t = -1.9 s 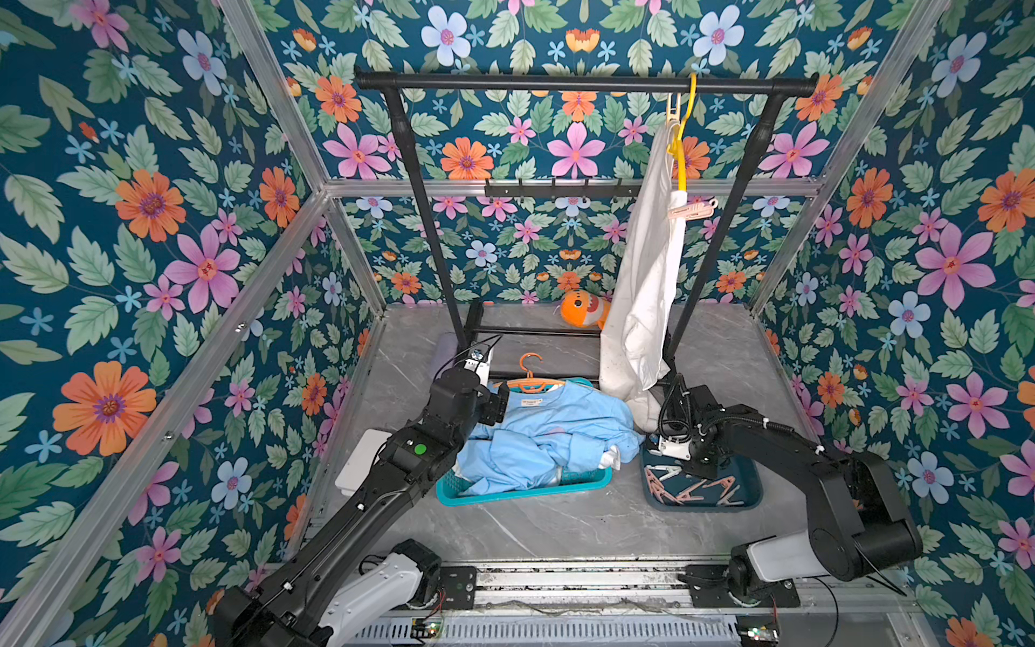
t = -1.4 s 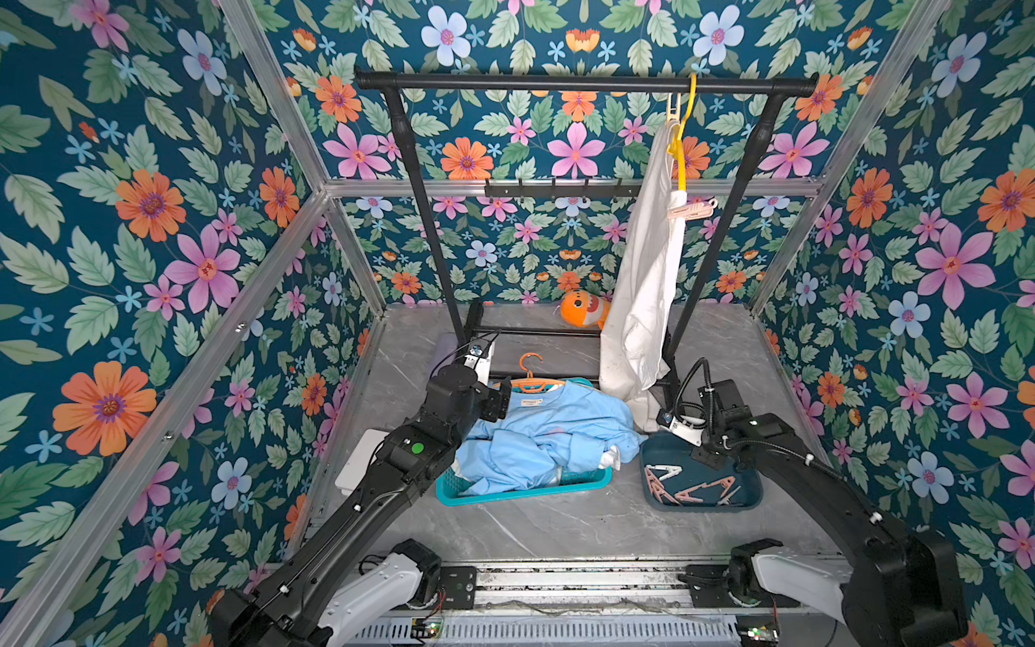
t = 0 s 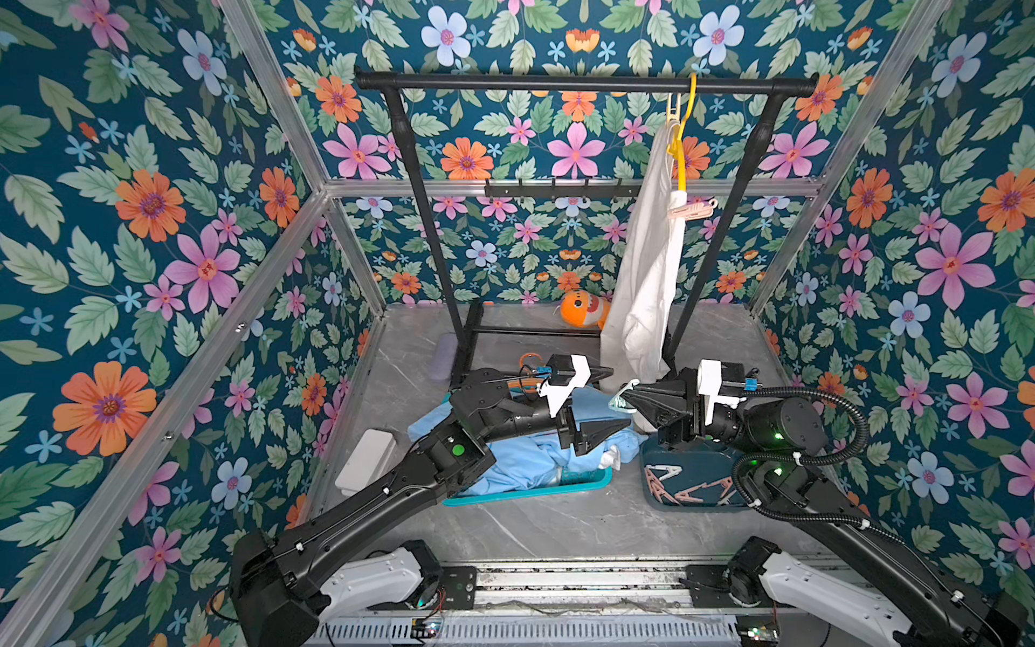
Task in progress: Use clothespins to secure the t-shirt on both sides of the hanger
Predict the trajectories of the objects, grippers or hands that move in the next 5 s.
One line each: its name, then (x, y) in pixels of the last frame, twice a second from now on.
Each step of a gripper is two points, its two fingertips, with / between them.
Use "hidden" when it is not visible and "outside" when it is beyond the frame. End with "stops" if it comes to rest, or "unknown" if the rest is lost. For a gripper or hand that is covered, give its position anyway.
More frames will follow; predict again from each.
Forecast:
left gripper: (613, 372)/(631, 422) (615, 380)/(631, 418) (616, 391)/(628, 409) (618, 399)/(625, 407) (620, 404)/(625, 409) (623, 412)/(628, 417) (626, 418)/(630, 422) (627, 422)/(631, 427) (627, 423)/(631, 428) (627, 424)/(631, 429) (613, 408)/(621, 432)
right gripper: (626, 387)/(619, 396) (622, 382)/(615, 390) (618, 380)/(611, 388) (620, 376)/(613, 391) (628, 375)/(622, 408) (644, 388)/(638, 451) (626, 387)/(622, 440) (620, 388)/(616, 431) (623, 394)/(617, 427) stops

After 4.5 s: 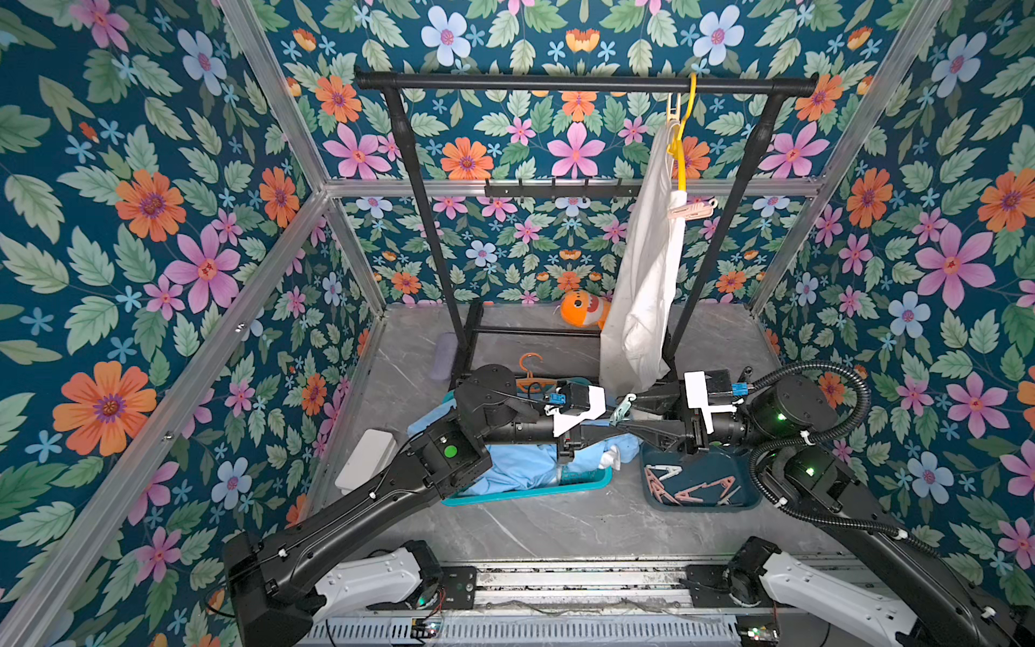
light wooden hanger: hidden hidden hidden hidden (527, 393) (527, 393) (527, 393) (527, 393) (527, 393) (529, 385) (530, 369)
left gripper: (627, 424)/(631, 429) (613, 408)/(621, 432) (599, 391)/(611, 435) (564, 366)/(579, 411) (519, 352)/(530, 377) (507, 370)/(512, 388) (502, 380)/(505, 394) (500, 387)/(503, 396) (500, 390)/(503, 395) (500, 388)/(503, 393) (500, 378)/(503, 383)

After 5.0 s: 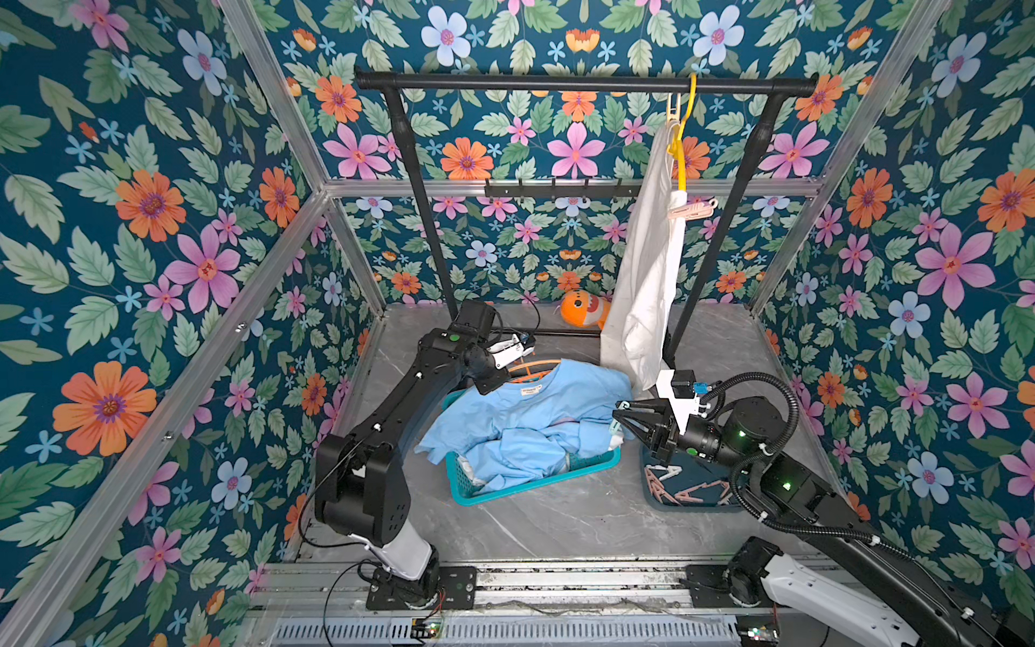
mint green clothespin: (618, 417) (610, 397) (604, 370) (603, 356) (603, 360) (603, 364) (603, 367) stops
left gripper: (500, 378)/(503, 383) (493, 377)/(497, 383) (488, 371)/(493, 378) (486, 365)/(491, 372) stops
right gripper: (619, 406)/(611, 416) (611, 384)/(603, 394) (606, 357)/(598, 367) (606, 343)/(598, 354) (606, 346)/(598, 356) (606, 351)/(598, 361) (606, 354)/(598, 364) (606, 357)/(598, 367) (603, 367)/(594, 376) stops

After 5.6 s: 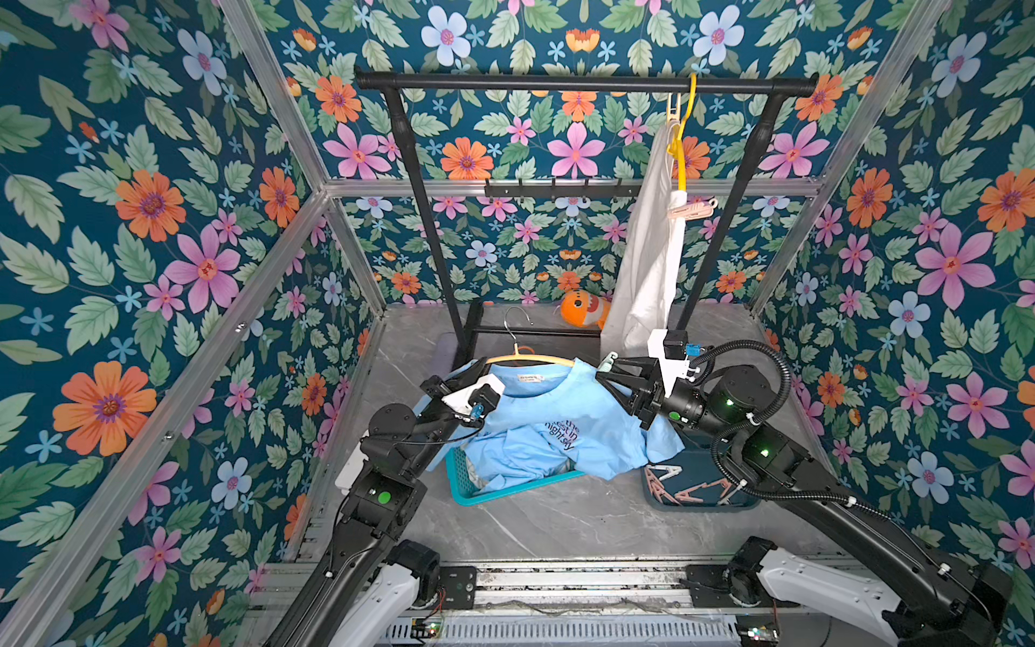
mint green clothespin: (605, 367) (603, 350) (601, 351) (596, 361) (589, 368) (582, 375) stops
light wooden hanger: (522, 361) (523, 354) (525, 359) (525, 370) (524, 379) (523, 388) stops
left gripper: (484, 361)/(488, 367) (485, 360)/(490, 366) (487, 367)/(492, 373) (489, 380)/(494, 387) (489, 393)/(494, 400) (490, 405)/(495, 413) (485, 400)/(496, 409) (480, 388)/(493, 412) stops
right gripper: (610, 357)/(595, 375) (629, 349)/(607, 383) (692, 347)/(662, 366) (719, 367)/(695, 375) (697, 397)/(689, 414) (674, 427)/(682, 453) (666, 448)/(681, 471) (665, 464)/(679, 480) (660, 466)/(673, 479) stops

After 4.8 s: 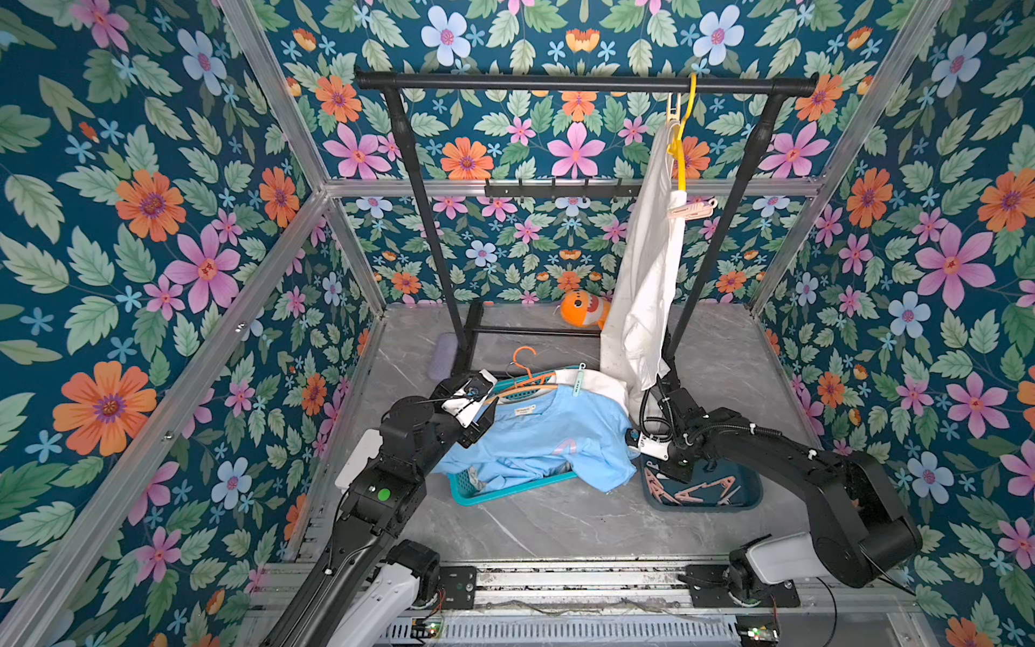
white clothespin: hidden (669, 455) (681, 432) (637, 414) (594, 396) (559, 383) (556, 389) (555, 392) (557, 391) (561, 397) (565, 402)
left gripper: (482, 393)/(495, 417) (485, 387)/(500, 412) (490, 370)/(516, 403) (513, 374)/(537, 406) (535, 378)/(559, 409) (553, 382)/(576, 411) (554, 383)/(575, 409) (558, 392)/(573, 409) (564, 402)/(572, 409) (568, 409)/(575, 414) (572, 415)/(578, 420)
right gripper: (660, 467)/(668, 474) (670, 454)/(676, 461) (679, 421)/(676, 429) (638, 404)/(633, 412) (596, 387)/(590, 395) (562, 375)/(556, 383) (559, 381)/(553, 389) (558, 384)/(552, 392) (562, 383)/(555, 395) (572, 388)/(567, 422) (583, 394)/(579, 449)

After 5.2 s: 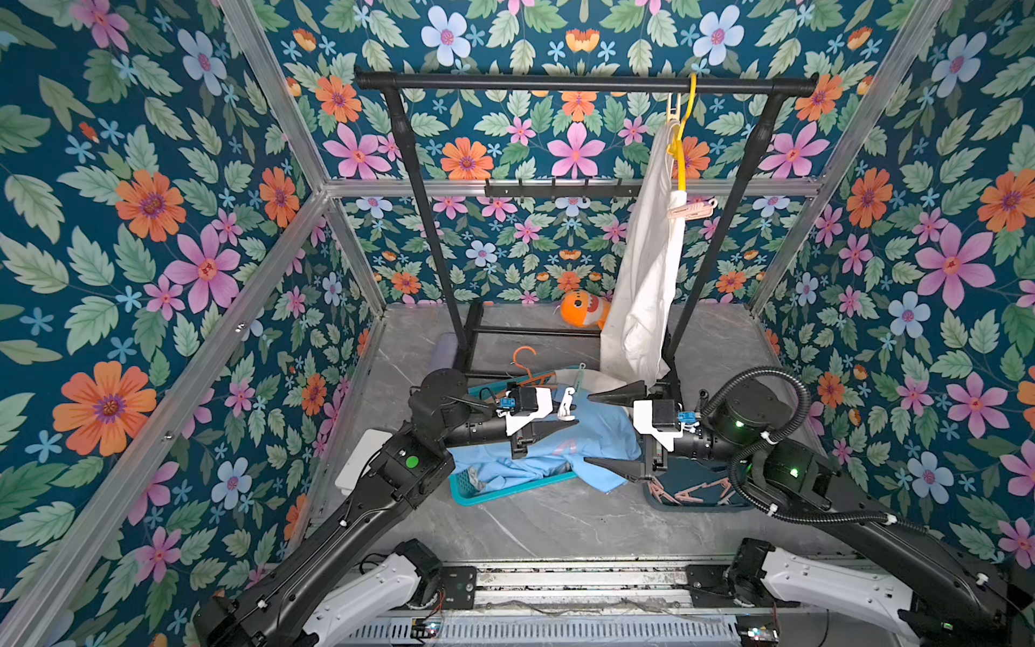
white clothespin: (566, 404) (570, 410) (573, 414) (575, 417) (576, 417) (592, 416) (614, 423) (614, 436) (597, 447) (585, 446) (576, 443)
left gripper: (574, 417)/(579, 422) (577, 423)/(581, 428) (579, 427)/(582, 432) (579, 427)/(582, 432) (576, 401)/(584, 443) (559, 379)/(575, 439) (514, 377)/(526, 416) (474, 386)/(480, 410) (455, 405)/(460, 430) (453, 417)/(458, 436) (454, 424)/(459, 438)
right gripper: (587, 396)/(584, 459) (581, 399)/(578, 447) (575, 402)/(571, 436) (568, 405)/(566, 432) (566, 407)/(564, 429) (584, 406)/(580, 425) (606, 412)/(601, 429) (606, 425)/(602, 441) (588, 439)/(585, 455) (575, 438)/(574, 455) (566, 435)/(566, 451)

